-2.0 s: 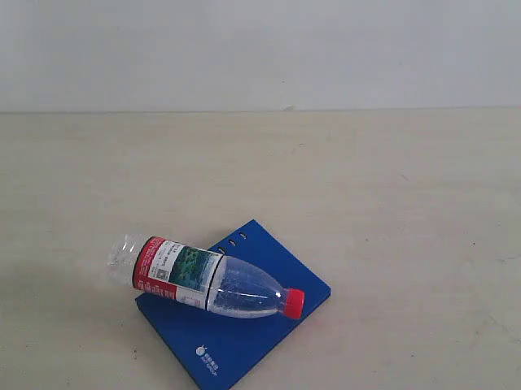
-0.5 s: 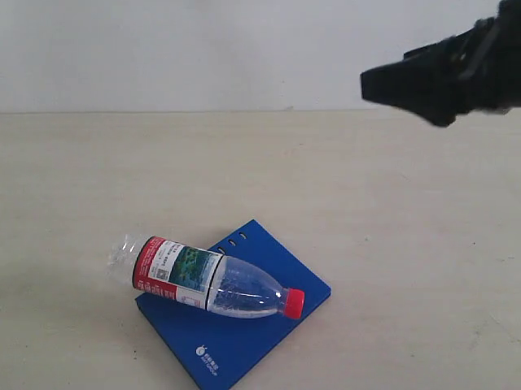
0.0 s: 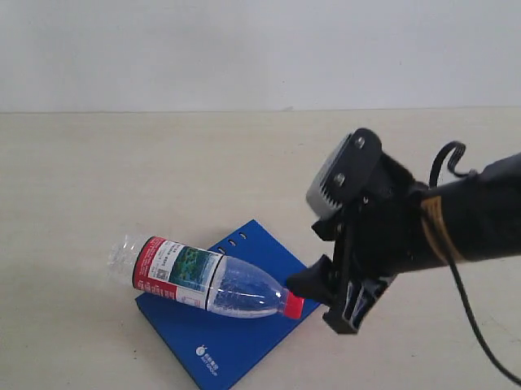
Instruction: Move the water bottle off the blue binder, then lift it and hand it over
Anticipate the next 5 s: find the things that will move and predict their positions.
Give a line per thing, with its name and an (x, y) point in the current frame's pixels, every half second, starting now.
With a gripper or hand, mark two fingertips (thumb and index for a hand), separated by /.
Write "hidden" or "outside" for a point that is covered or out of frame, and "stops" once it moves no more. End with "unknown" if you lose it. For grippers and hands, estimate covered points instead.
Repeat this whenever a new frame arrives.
clear water bottle with red cap: (204, 277) (204, 277) (204, 277) (204, 277) (203, 277) (208, 252) (276, 179) (388, 125) (416, 138) (424, 149) (444, 147)
right gripper: (288, 284)/(313, 229) (300, 319)/(319, 280) (285, 319)/(306, 280) (271, 320)/(292, 280) (268, 326)/(287, 286) (269, 292)/(287, 258) (313, 207)/(333, 178) (405, 137)/(426, 116) (436, 114)/(463, 102) (447, 118)/(480, 108) (466, 119)/(499, 111)

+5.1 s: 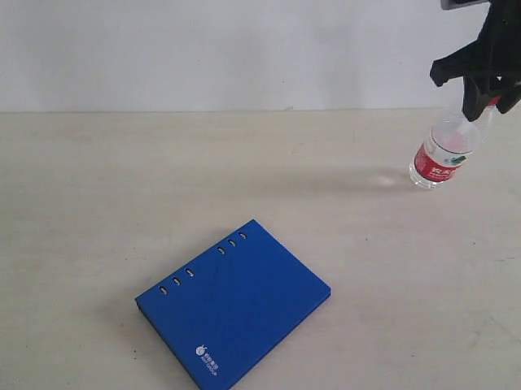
clear water bottle with red cap: (449, 145) (425, 155) (434, 184) (447, 204) (478, 204) (486, 193) (486, 181) (485, 179) stops
right gripper: (471, 119)/(503, 111) (449, 120)/(481, 116) (461, 146)/(495, 141) (476, 165)/(512, 159) (505, 168)/(519, 161) (501, 158)/(519, 151) (489, 146)/(519, 139) outside outside outside outside

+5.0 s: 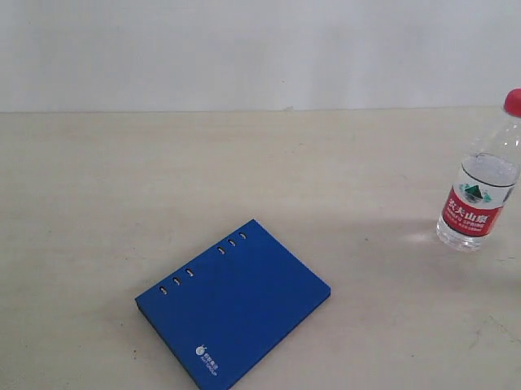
clear water bottle with red cap: (484, 177) (476, 173) (465, 171) (462, 171) (462, 171) (462, 171) (462, 171) (458, 169) (453, 165) (434, 163) (431, 94)
right gripper: outside (496, 222)/(511, 167) (488, 206)/(479, 143) outside outside (444, 179)/(472, 167) (425, 196)/(442, 176) (407, 196)/(423, 175) (405, 203)/(421, 181) (409, 200)/(427, 179) (400, 124)/(420, 109)
human hand: outside outside outside outside outside (62, 114)/(68, 138) (191, 86)/(203, 113) (210, 86)/(219, 116) (188, 87)/(199, 117) (190, 76)/(202, 108) (186, 85)/(198, 115)

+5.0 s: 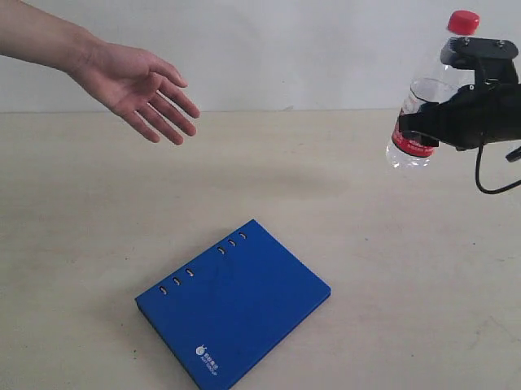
clear water bottle with red cap: (431, 94) (395, 113) (368, 125) (356, 128) (364, 125) stops
right gripper: (400, 124)/(420, 109) (371, 146)/(392, 130) (350, 162)/(369, 144) (342, 169)/(355, 148) (336, 160)/(347, 143) (336, 138)/(349, 118) (334, 145)/(353, 124) (324, 205)/(342, 205) (315, 266)/(332, 286) (316, 282)/(327, 299) (317, 282)/(327, 300)
human hand: (186, 85)/(198, 115) (184, 84)/(196, 115) (181, 85)/(193, 116) (176, 88)/(188, 118) (172, 84)/(184, 114) (165, 81)/(177, 111) (158, 74)/(170, 103) (156, 71)/(168, 101) (154, 68)/(166, 98) (154, 66)/(166, 97) (159, 64)/(171, 95)

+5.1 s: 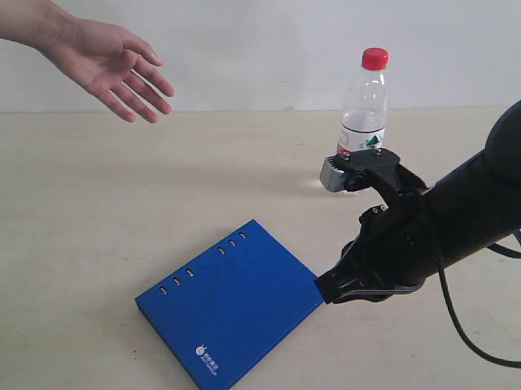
blue ring binder: (233, 305) (233, 305) (233, 305) (215, 298) (221, 290) (232, 284) (232, 284) (231, 284) (227, 279) (225, 274) (233, 265)
right gripper: (317, 282)/(327, 300) (321, 295)/(331, 314) (324, 320)/(333, 340) (275, 282)/(298, 312) (282, 234)/(305, 267) (297, 212)/(321, 239) (274, 268)/(316, 273) (252, 266)/(297, 274) (241, 260)/(287, 265) (227, 258)/(271, 258) (206, 269)/(236, 259)
left gripper: outside outside (152, 221)/(149, 236) (164, 255)/(159, 269) (165, 268)/(159, 284) (168, 271)/(162, 289) (172, 262)/(168, 285) (171, 262)/(168, 285) (169, 260)/(164, 283) (169, 259)/(165, 281) (178, 260)/(181, 282)

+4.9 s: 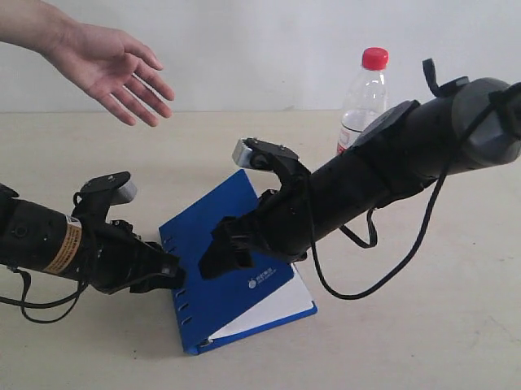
blue ring binder: (232, 266) (236, 260) (240, 233) (246, 237) (247, 223) (243, 214) (251, 201) (246, 202) (216, 209) (157, 232) (149, 299)
right gripper: (202, 271)/(236, 262) (223, 261)/(236, 248) (233, 219)/(243, 208) (237, 209)/(245, 196) (240, 184)/(246, 172) (237, 162)/(245, 151) (239, 147)/(248, 137) (237, 149)/(247, 137) (224, 146)/(236, 138) (204, 139)/(217, 138) (221, 165)/(231, 158)
left gripper: (179, 260)/(182, 283) (176, 258)/(174, 280) (176, 251)/(173, 269) (208, 255)/(194, 265) (216, 237)/(193, 252) (211, 222)/(181, 257) (224, 204)/(202, 246) (215, 210)/(198, 245) (177, 212)/(163, 241) (116, 210)/(97, 239) (127, 250)/(94, 276)
human hand: (161, 67)/(173, 98) (159, 68)/(170, 99) (160, 67)/(171, 98) (160, 67)/(171, 98) (158, 68)/(170, 98) (156, 68)/(167, 98) (152, 66)/(163, 96) (150, 65)/(161, 95) (147, 65)/(158, 95) stops

